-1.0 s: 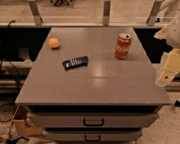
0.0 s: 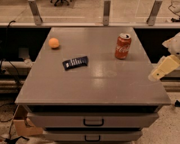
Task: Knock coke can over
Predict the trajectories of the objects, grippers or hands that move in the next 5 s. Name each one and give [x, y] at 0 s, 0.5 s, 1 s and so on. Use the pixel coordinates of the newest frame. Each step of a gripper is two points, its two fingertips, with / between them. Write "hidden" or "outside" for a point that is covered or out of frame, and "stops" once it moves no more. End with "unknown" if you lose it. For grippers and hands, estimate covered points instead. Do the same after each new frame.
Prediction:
robot gripper: [151, 78]/[163, 44] [145, 73]/[165, 46] [143, 69]/[165, 43] [140, 65]/[162, 40] [135, 57]/[157, 36] [130, 57]/[152, 37] [126, 56]/[146, 38] [121, 55]/[141, 38] [117, 54]/[136, 35] [115, 52]/[130, 35] [114, 48]/[121, 40]

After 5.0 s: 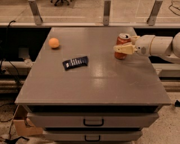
red coke can: [123, 47] [125, 45] [127, 44] [130, 43] [129, 45] [128, 49] [127, 53] [126, 55] stops
robot gripper: [114, 48]/[121, 40] [118, 47]/[123, 39] [122, 47]/[124, 37] [126, 49]/[124, 36] [128, 53]/[123, 40] [128, 58]/[121, 45] [128, 62]/[118, 50] [128, 63]/[117, 52] stops

